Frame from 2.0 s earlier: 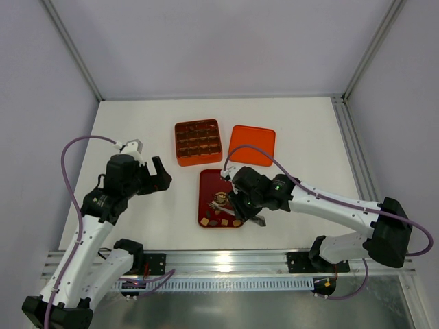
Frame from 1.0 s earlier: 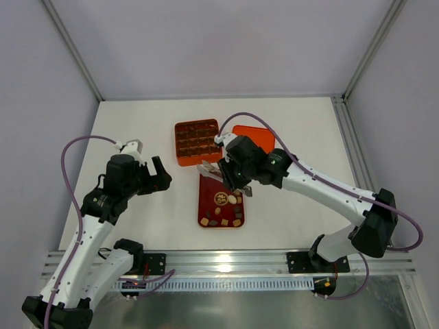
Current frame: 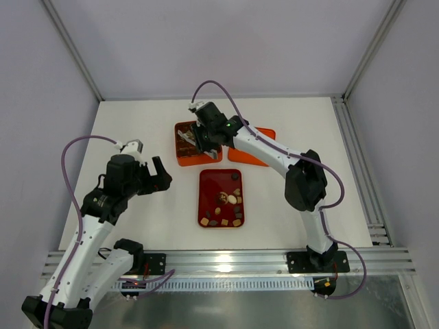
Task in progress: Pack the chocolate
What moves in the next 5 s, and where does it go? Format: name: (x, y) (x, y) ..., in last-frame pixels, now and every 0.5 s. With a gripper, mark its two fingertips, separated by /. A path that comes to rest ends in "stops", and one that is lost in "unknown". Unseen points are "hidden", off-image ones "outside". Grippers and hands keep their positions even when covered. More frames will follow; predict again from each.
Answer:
metal tongs: (198, 144) (196, 143) (204, 140) (225, 169) (236, 206) (238, 218) (240, 221) (240, 223) (240, 222) (238, 212) (234, 209)
caramel oval chocolate: (217, 210) (217, 210) (217, 210) (217, 210) (217, 210) (217, 210) (217, 210) (217, 210) (219, 208) (217, 199) (213, 198)
robot's right gripper: (198, 149)/(204, 146) (195, 149)/(203, 146) (196, 144)/(204, 141) (228, 166)/(236, 162) (239, 215)/(247, 210) (238, 222)/(246, 217) (238, 227)/(246, 221) (238, 228)/(245, 223) (239, 226)/(245, 221) (237, 216)/(243, 212) (233, 214)/(238, 210)

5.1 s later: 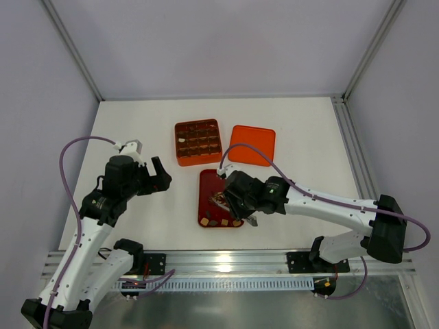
metal tongs: (234, 209) (233, 209) (232, 210) (232, 209) (233, 206) (234, 205) (232, 200) (231, 192) (225, 172) (215, 145) (211, 145)
caramel oval chocolate: (213, 198) (212, 198) (212, 199) (212, 197) (213, 194) (214, 192) (210, 186) (209, 179) (204, 157) (196, 132) (194, 134)
robot's right gripper: (232, 214)/(238, 210) (231, 215)/(238, 210) (231, 215)/(237, 210) (231, 213)/(237, 209) (232, 211)/(238, 207) (233, 209)/(238, 205) (232, 204)/(238, 201) (232, 198)/(237, 195) (226, 175)/(232, 173) (212, 148)/(218, 146) (206, 148)/(212, 146)

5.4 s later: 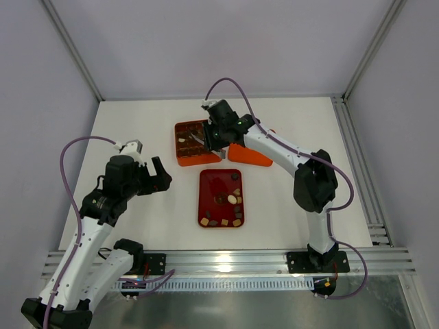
metal tongs: (208, 145) (209, 143) (225, 152) (246, 173) (249, 193) (252, 206) (252, 206) (252, 206) (247, 205) stops
robot's right gripper: (206, 149)/(213, 146) (206, 146)/(214, 144) (219, 150)/(226, 148) (253, 192)/(261, 189) (251, 208)/(259, 204) (251, 212)/(259, 208) (254, 215)/(261, 211) (251, 212)/(258, 208) (246, 211)/(253, 206) (242, 208)/(249, 202) (246, 209)/(254, 204)

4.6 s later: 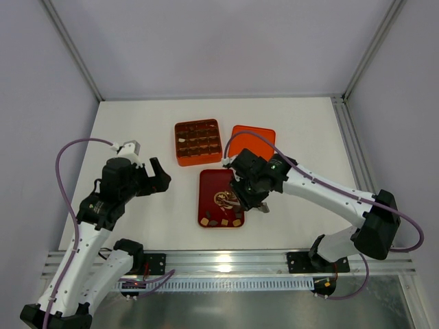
metal tongs: (245, 203) (246, 205) (247, 206) (247, 205) (244, 202) (242, 200) (240, 200) (238, 194) (231, 172) (223, 150) (219, 137)
white oval chocolate: (232, 199) (232, 199) (232, 199) (230, 198) (225, 196) (222, 195) (220, 196) (218, 189) (212, 167) (207, 144) (204, 131)
robot's right gripper: (244, 208)/(251, 203) (247, 210)/(254, 204) (247, 212)/(255, 206) (248, 212)/(254, 207) (247, 208)/(252, 204) (242, 205)/(247, 201) (241, 205)/(246, 201) (238, 199)/(244, 195) (231, 169)/(238, 166) (221, 141)/(228, 139) (218, 142)/(224, 140)

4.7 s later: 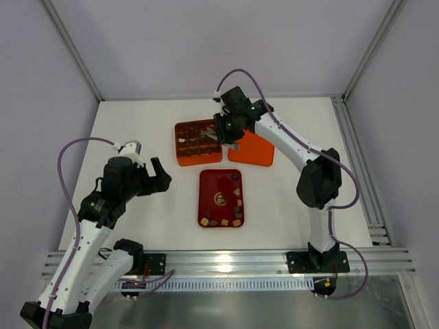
metal tongs: (219, 139) (218, 137) (218, 138) (219, 137) (249, 137) (296, 138) (306, 145) (304, 151) (304, 153) stops
robot's left gripper: (147, 181)/(170, 177) (147, 181)/(170, 177) (147, 181)/(170, 177) (147, 181)/(170, 177) (147, 181)/(170, 177) (147, 181)/(171, 177) (148, 181)/(172, 178) (149, 181)/(172, 178) (149, 182)/(172, 178) (150, 182)/(173, 179) (164, 159)/(186, 154)
robot's right gripper: (219, 143)/(225, 142) (217, 141)/(223, 139) (216, 142)/(223, 141) (215, 142)/(223, 140) (223, 138)/(230, 136) (292, 140)/(299, 143) (302, 148)/(311, 152) (297, 154)/(310, 159) (294, 160)/(310, 167) (295, 152)/(311, 158) (274, 136)/(281, 138)

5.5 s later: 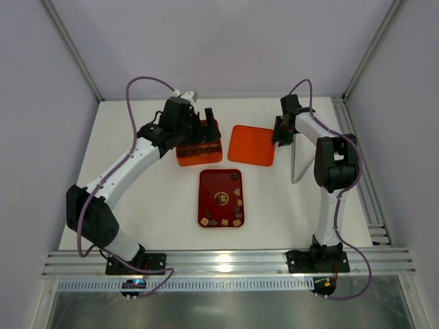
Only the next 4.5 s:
orange lid: (252, 145) (252, 145) (255, 142) (260, 137) (260, 138) (260, 136) (255, 139) (244, 143) (238, 147) (230, 144)
robot's left gripper: (197, 138)/(220, 135) (217, 135)/(238, 134) (224, 135)/(244, 134) (229, 133)/(248, 133) (234, 137)/(251, 135) (245, 135)/(250, 134) (248, 138)/(248, 138) (228, 137)/(229, 136) (224, 147)/(225, 146) (209, 148)/(225, 138)
robot's right gripper: (273, 145)/(278, 146) (272, 147)/(275, 148) (276, 146)/(276, 146) (283, 136)/(283, 136) (285, 138)/(286, 138) (283, 140)/(283, 140) (275, 138)/(283, 142) (240, 159)/(254, 151) (234, 167)/(241, 159) (232, 154)/(233, 153)

